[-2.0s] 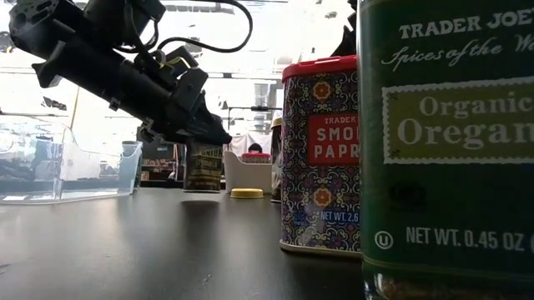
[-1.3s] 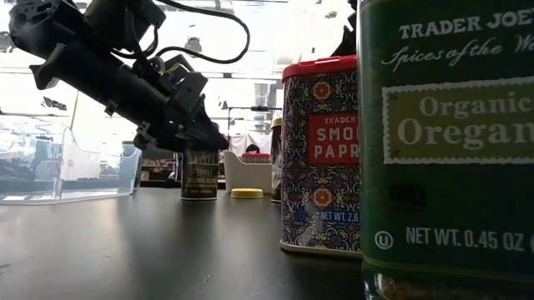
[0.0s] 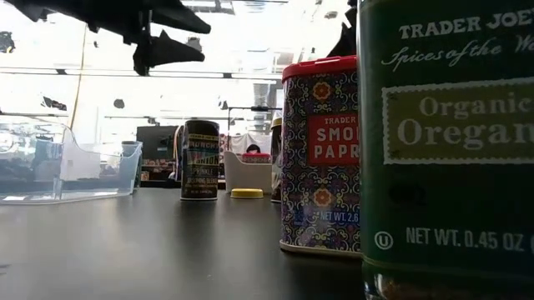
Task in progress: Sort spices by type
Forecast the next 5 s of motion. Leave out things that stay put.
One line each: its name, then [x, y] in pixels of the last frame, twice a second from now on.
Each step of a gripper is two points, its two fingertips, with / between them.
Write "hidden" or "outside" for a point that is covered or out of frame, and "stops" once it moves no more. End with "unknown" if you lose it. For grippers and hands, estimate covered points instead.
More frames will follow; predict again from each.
robot's left gripper: [205, 54]/[209, 30] [192, 66]/[177, 42] [160, 62]/[139, 36] [147, 73]/[125, 48] stops
robot's right gripper: [315, 80]/[331, 88] [284, 70]/[298, 84] [244, 81]/[259, 94] [239, 120]/[254, 130] [236, 157]/[249, 161] [233, 164]/[248, 167] [229, 181]/[245, 183] [233, 195]/[248, 193] [237, 209]/[251, 203] stops

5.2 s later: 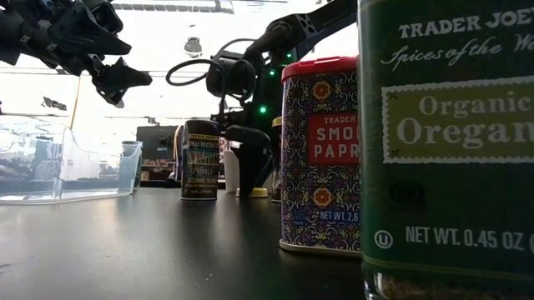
yellow lid: [251, 193] [258, 153] [266, 114] [255, 50] [216, 81] [208, 101] [206, 110] [205, 111] [205, 116] stops
robot's left gripper: [148, 77]/[129, 51] [147, 78]/[129, 50] [146, 80]/[130, 49] [146, 80]/[130, 50] [148, 81]/[131, 53] [144, 88]/[128, 61] stops
robot's right gripper: [239, 204]/[249, 202] [247, 184]/[254, 184] [260, 134]/[263, 136] [250, 54]/[255, 65] [203, 90]/[213, 99] [196, 110]/[206, 119] [195, 117]/[205, 125] [189, 113]/[200, 122] [192, 130]/[203, 137] stops

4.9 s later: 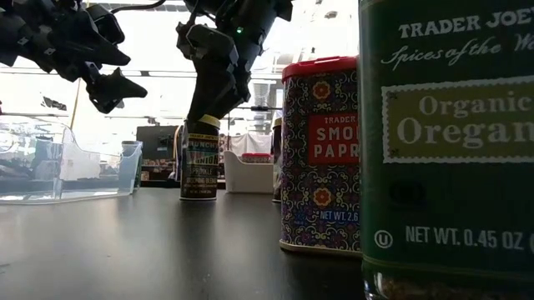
robot's left gripper: [144, 89]/[127, 62] [144, 89]/[127, 62] [144, 89]/[127, 62] [143, 90]/[127, 64] [144, 93]/[129, 67] [150, 97]/[139, 75] [149, 100]/[139, 79] [150, 112]/[142, 88] [159, 120]/[152, 99] [179, 136]/[172, 123] [192, 157]/[185, 146]
robot's right gripper: [191, 130]/[203, 137] [189, 129]/[204, 138] [188, 123]/[204, 134] [201, 92]/[220, 110] [234, 88]/[248, 105] [234, 87]/[251, 105] [232, 85]/[252, 104] [232, 85]/[252, 104] [237, 87]/[256, 106] [263, 52]/[280, 69] [265, 40]/[282, 59]

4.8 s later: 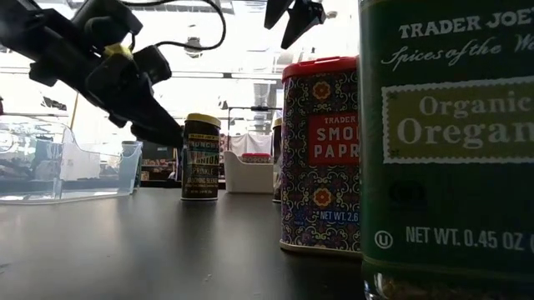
robot's left gripper: [189, 146]/[181, 133] [199, 162]/[193, 154] [204, 158]/[199, 150] [204, 158]/[199, 150] [203, 160]/[198, 152] [203, 161]/[197, 153] [203, 161]/[198, 153] [203, 161]/[198, 153] [201, 163]/[198, 154] [205, 158]/[202, 145] [197, 123]/[193, 109]
robot's right gripper: [266, 40]/[283, 59] [252, 36]/[269, 57] [231, 81]/[237, 86] [211, 108]/[212, 108] [201, 120]/[201, 120] [199, 138]/[200, 138] [203, 157]/[203, 157] [204, 128]/[207, 131] [197, 119]/[210, 131] [210, 70]/[223, 90] [234, 60]/[245, 80]

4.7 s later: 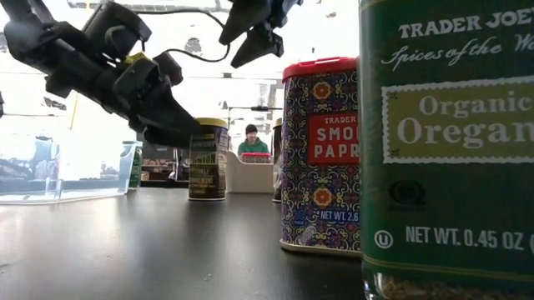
robot's left gripper: [205, 147]/[203, 132] [194, 95]/[189, 77] [163, 82]/[152, 58] [157, 90]/[145, 67] [157, 90]/[145, 67] [156, 90]/[145, 67] [156, 90]/[145, 67] [153, 96]/[142, 75] stops
robot's right gripper: [220, 56]/[231, 77] [234, 63]/[245, 83] [200, 100]/[215, 117] [195, 115]/[214, 124] [194, 118]/[213, 127] [191, 111]/[213, 124] [195, 116]/[219, 130] [186, 129]/[211, 142] [186, 120]/[209, 134] [198, 140]/[219, 149] [195, 151]/[215, 158]

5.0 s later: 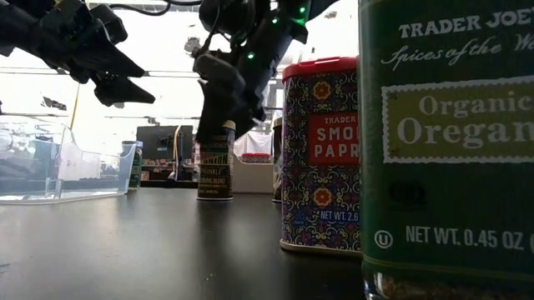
dark seasoning shaker: [216, 161] [224, 135] [233, 109] [239, 88] hidden hidden hidden hidden hidden hidden hidden
yellow lid: [218, 125] [227, 99] [236, 74] [243, 53] hidden hidden hidden hidden hidden hidden hidden
robot's right gripper: [195, 151]/[215, 158] [198, 158]/[213, 163] [202, 136]/[216, 144] [237, 81]/[248, 90] [321, 78]/[326, 85] [373, 119]/[381, 124] [363, 155]/[372, 157] [360, 169]/[369, 169] stops

